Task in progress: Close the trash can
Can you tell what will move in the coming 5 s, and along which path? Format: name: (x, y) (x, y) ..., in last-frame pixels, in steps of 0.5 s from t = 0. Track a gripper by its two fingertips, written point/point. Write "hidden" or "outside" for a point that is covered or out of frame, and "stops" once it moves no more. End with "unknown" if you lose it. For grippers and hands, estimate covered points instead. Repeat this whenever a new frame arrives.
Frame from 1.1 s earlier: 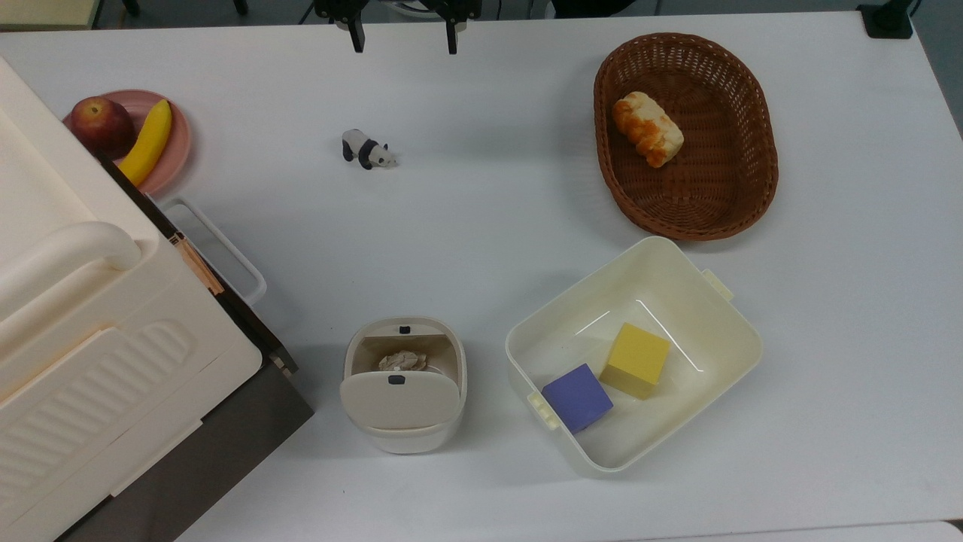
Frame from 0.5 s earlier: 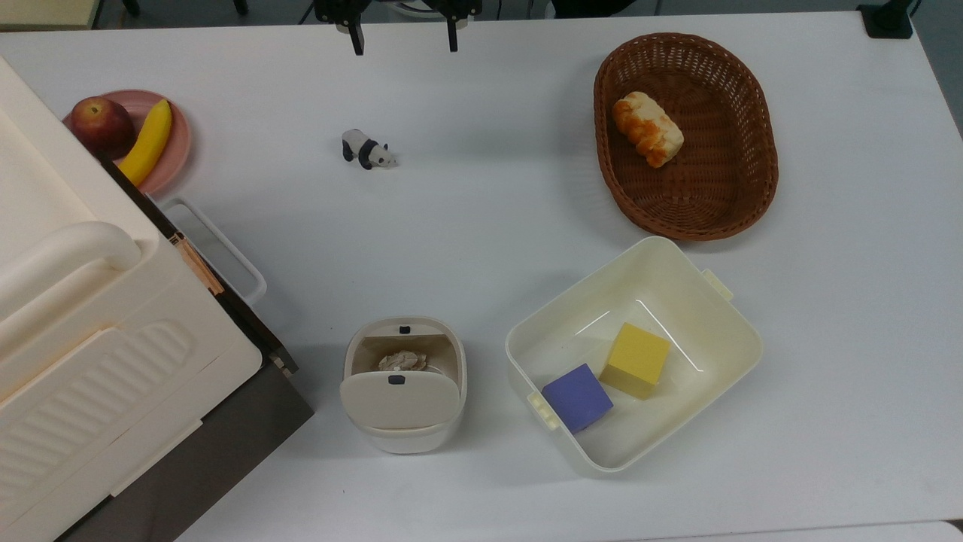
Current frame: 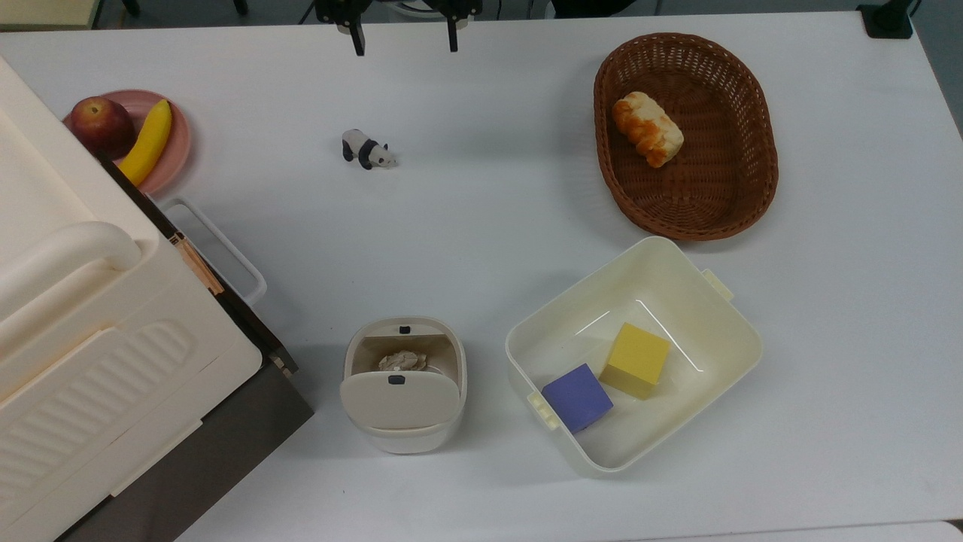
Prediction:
gripper: (366, 52)/(450, 48) (396, 81)/(421, 80) (425, 138)/(426, 138) (395, 227)/(396, 227) (379, 232)/(380, 232) (383, 298)/(384, 298) (363, 334)/(364, 334) (361, 359)/(362, 359) (349, 371)/(350, 371) (360, 376)/(361, 376) (372, 380)/(373, 380)

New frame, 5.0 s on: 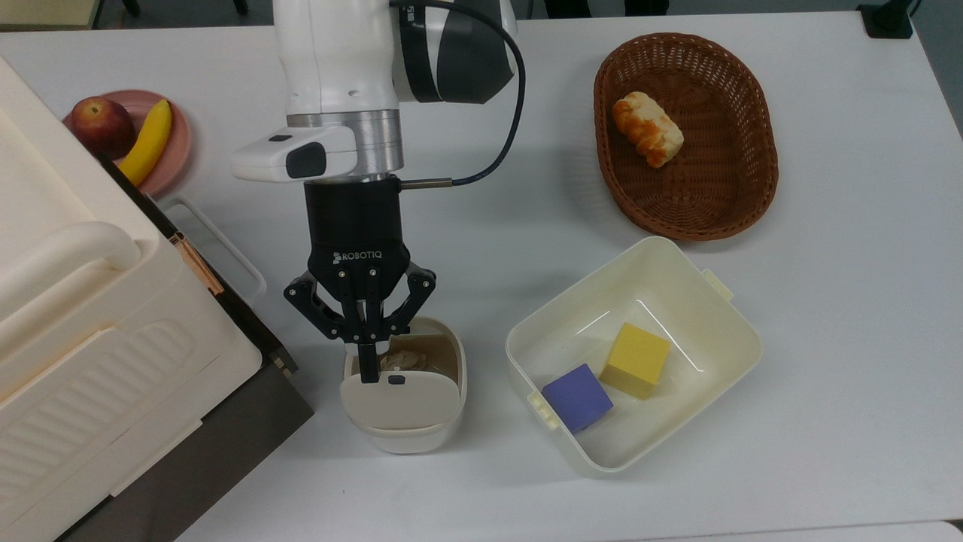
white trash can lid: (400, 400) (400, 400) (400, 395) (401, 386) (402, 377) stops
gripper: (372, 380)/(372, 380) (363, 391)/(364, 391) (366, 395)/(367, 395) (375, 370)/(376, 370) (383, 358)/(384, 358) (388, 354)/(389, 354) (393, 351)/(394, 351) (394, 351)/(395, 351) (394, 350)/(394, 350) (403, 229)/(404, 229) (414, 76)/(446, 70)

